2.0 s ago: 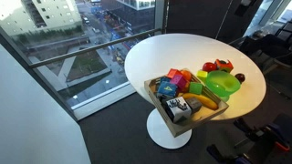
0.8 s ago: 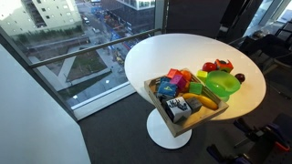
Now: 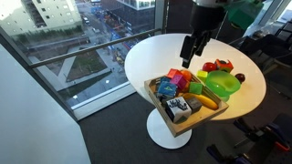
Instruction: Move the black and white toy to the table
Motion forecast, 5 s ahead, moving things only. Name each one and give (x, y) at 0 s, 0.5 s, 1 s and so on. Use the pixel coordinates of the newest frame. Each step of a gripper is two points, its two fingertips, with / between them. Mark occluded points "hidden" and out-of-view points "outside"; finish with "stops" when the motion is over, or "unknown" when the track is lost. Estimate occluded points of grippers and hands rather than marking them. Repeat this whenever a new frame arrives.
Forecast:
gripper: (199, 55)/(186, 67) (187, 69)/(174, 82) (179, 82)/(166, 95) (173, 86)/(160, 98) (174, 85)/(160, 98) (174, 86)/(161, 99) (177, 90)/(164, 103) (182, 92)/(169, 105) (188, 95)/(174, 108) (189, 99)/(175, 111) (185, 101)/(171, 113)

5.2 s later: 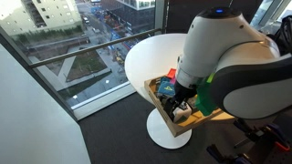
black and white soft cube: (179, 110) (180, 111) (180, 111) (180, 112) (181, 108) (185, 101) (191, 91) (197, 80) (202, 71) (206, 66) (209, 64)
gripper: (184, 101)/(170, 112) (187, 102)/(172, 113) (188, 103)/(173, 114) (185, 105)/(175, 112) (182, 104)/(179, 106) (187, 98)/(185, 99) (194, 87)/(192, 88) (202, 76)/(199, 77) (206, 66)/(204, 67) (210, 62)/(207, 63) (214, 59)/(211, 59)

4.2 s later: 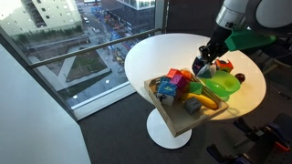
black and white soft cube: (204, 67) (207, 65) (210, 63) (212, 61) (212, 61) (213, 59) (212, 58) (211, 60) (210, 62) stops
gripper: (208, 64)/(205, 65) (211, 60)/(209, 61) (215, 59)/(213, 59) (216, 58)/(213, 58) (216, 58)/(213, 58) (217, 56)/(215, 56) (216, 54)/(214, 54) (217, 56)/(210, 56) (222, 54)/(205, 54) stops

